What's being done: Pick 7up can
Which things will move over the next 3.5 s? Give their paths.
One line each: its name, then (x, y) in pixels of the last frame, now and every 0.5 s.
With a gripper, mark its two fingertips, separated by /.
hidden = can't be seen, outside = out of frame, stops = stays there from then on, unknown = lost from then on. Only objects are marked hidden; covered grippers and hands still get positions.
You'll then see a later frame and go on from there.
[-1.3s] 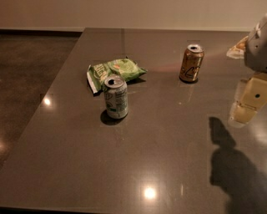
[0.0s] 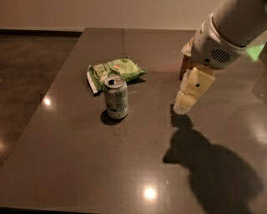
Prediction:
silver-green 7up can: (116, 97) (116, 97) (116, 97) (116, 97) (116, 97) (116, 98) (115, 100) (119, 91)
robot gripper: (179, 111)/(183, 51) (154, 114)/(160, 57) (133, 117)/(141, 64) (123, 118)/(134, 67) (112, 118)/(127, 70) (107, 115)/(120, 75) (107, 104)/(115, 86) (111, 95)/(119, 75)

